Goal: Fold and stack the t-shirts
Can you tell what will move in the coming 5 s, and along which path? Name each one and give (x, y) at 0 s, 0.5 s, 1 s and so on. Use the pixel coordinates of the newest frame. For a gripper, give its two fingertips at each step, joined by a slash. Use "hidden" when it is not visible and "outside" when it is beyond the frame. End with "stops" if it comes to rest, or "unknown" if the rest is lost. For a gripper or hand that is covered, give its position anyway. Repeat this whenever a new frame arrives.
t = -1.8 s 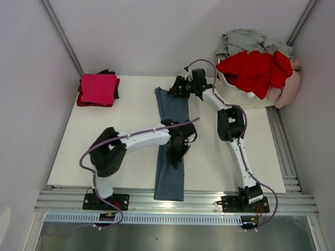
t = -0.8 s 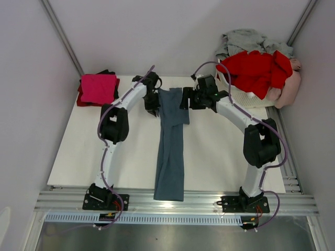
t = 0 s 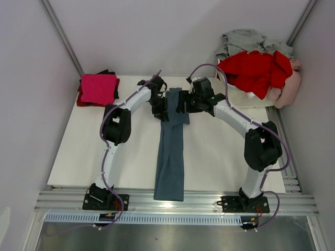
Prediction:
blue-gray t-shirt: (171, 144) (170, 144) (164, 144) (160, 147) (160, 149) (160, 149) (160, 149) (160, 149) (159, 148) (158, 144) (159, 140)
robot's left gripper: (165, 121)/(168, 121) (167, 122)/(167, 122) (156, 122)/(156, 122) (149, 124)/(149, 124) (147, 131)/(148, 131) (145, 124)/(146, 124) (155, 150)/(155, 150) (158, 157)/(158, 157) (154, 158)/(154, 158) (146, 141)/(146, 141) (147, 117)/(147, 117)
robot's right gripper: (177, 111)/(189, 110) (176, 112)/(188, 111) (176, 113)/(187, 112) (174, 116)/(186, 115) (172, 117)/(183, 116) (171, 124)/(177, 123) (168, 134)/(168, 134) (166, 149)/(166, 149) (165, 149)/(165, 149) (170, 133)/(170, 133) (171, 113)/(171, 113)

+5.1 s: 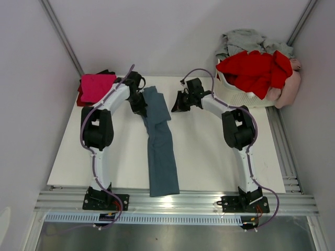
blue-gray t-shirt: (159, 139) (159, 139) (159, 139) (159, 139) (159, 139) (159, 139) (158, 138) (155, 132) (153, 129) stops
robot's left gripper: (146, 116)/(146, 116) (146, 118)/(146, 118) (147, 117)/(149, 116) (130, 100)/(139, 93) (124, 109)/(133, 101) (140, 112)/(149, 106) (145, 110)/(145, 110) (140, 99)/(140, 99) (130, 110)/(138, 105) (135, 149)/(143, 145) (140, 164)/(146, 160)
robot's right gripper: (172, 112)/(172, 112) (174, 117)/(174, 117) (172, 113)/(176, 113) (174, 113)/(179, 113) (175, 108)/(181, 108) (175, 106)/(180, 106) (176, 107)/(181, 107) (175, 111)/(180, 111) (174, 115)/(179, 115) (184, 143)/(189, 144) (185, 154)/(190, 155)

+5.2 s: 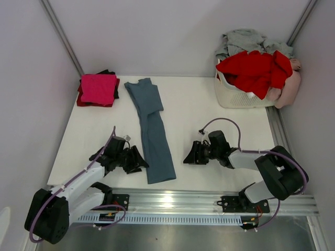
blue-gray t-shirt: (153, 129) (153, 129) (153, 129) (153, 129) (153, 129) (151, 130) (151, 130) (150, 128) (148, 120) (148, 120) (153, 133)
robot's left gripper: (142, 169)/(148, 166) (145, 174)/(151, 171) (150, 175)/(156, 172) (154, 174)/(160, 171) (152, 177)/(155, 175) (149, 178)/(149, 178) (147, 177)/(147, 177) (145, 173)/(145, 173) (142, 157)/(142, 157) (138, 154)/(138, 154) (143, 172)/(143, 172)
robot's right gripper: (184, 161)/(188, 162) (179, 165)/(183, 165) (178, 173)/(182, 174) (174, 172)/(176, 173) (172, 174)/(172, 174) (172, 172)/(172, 172) (173, 172)/(173, 172) (168, 163)/(168, 163) (166, 145)/(166, 145) (171, 147)/(171, 147) (179, 161)/(179, 161)

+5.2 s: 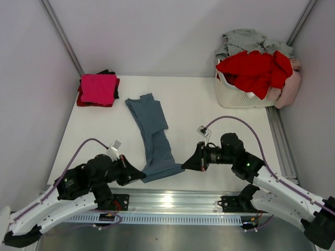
blue-gray t-shirt: (154, 137) (152, 135) (150, 132) (150, 130) (150, 130) (150, 130) (150, 129) (151, 127) stops
robot's left gripper: (145, 175)/(145, 175) (145, 170)/(145, 170) (139, 156)/(139, 156) (140, 141)/(140, 141) (141, 139)/(141, 139) (142, 140)/(142, 140) (144, 138)/(144, 138) (145, 134)/(145, 134) (146, 132)/(146, 132) (143, 129)/(144, 129) (138, 123)/(139, 122)
robot's right gripper: (182, 165)/(182, 165) (181, 163)/(181, 163) (172, 145)/(172, 145) (171, 131)/(171, 131) (169, 130)/(169, 130) (166, 128)/(166, 128) (166, 126)/(166, 126) (167, 125)/(167, 125) (163, 120)/(165, 120) (160, 112)/(162, 113) (160, 111)/(163, 111)

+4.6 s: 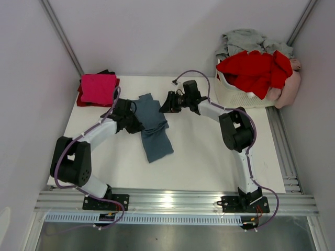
blue-gray t-shirt: (151, 127) (151, 127) (151, 127) (151, 127) (151, 127) (151, 127) (151, 127) (151, 127) (151, 127) (152, 130) (152, 141)
robot's left gripper: (143, 129)/(144, 128) (138, 121)/(139, 120) (141, 116)/(142, 114) (140, 145)/(147, 139) (140, 159)/(150, 152) (147, 158)/(156, 152) (148, 156)/(157, 151) (148, 156)/(158, 151) (149, 156)/(158, 150) (149, 159)/(155, 155) (152, 175)/(153, 174)
robot's right gripper: (160, 111)/(162, 112) (160, 111)/(163, 111) (162, 114)/(165, 114) (171, 132)/(174, 132) (172, 144)/(177, 144) (170, 149)/(175, 150) (170, 149)/(175, 151) (168, 145)/(173, 148) (163, 150)/(166, 151) (166, 154)/(166, 154) (167, 164)/(167, 164)

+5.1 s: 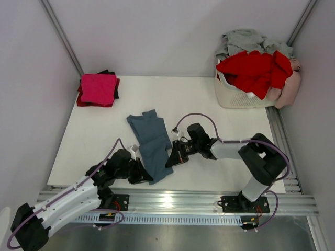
blue-gray t-shirt: (152, 145) (160, 149) (159, 147) (158, 137) (155, 126) (154, 125) (150, 116) (152, 125) (158, 140) (165, 151) (166, 149)
robot's left gripper: (151, 179)/(152, 179) (150, 178)/(150, 178) (151, 174)/(151, 174) (150, 153)/(150, 153) (145, 134)/(145, 134) (146, 129)/(146, 129) (146, 125)/(146, 125) (153, 126)/(153, 126) (152, 161)/(152, 161) (148, 166)/(148, 166) (150, 152)/(150, 152)
robot's right gripper: (166, 166)/(166, 166) (172, 168)/(172, 168) (170, 161)/(170, 161) (168, 141)/(168, 141) (162, 123)/(162, 123) (160, 119)/(160, 119) (153, 108)/(153, 109) (164, 122)/(164, 122) (170, 152)/(170, 152) (170, 153)/(170, 153) (164, 134)/(164, 134)

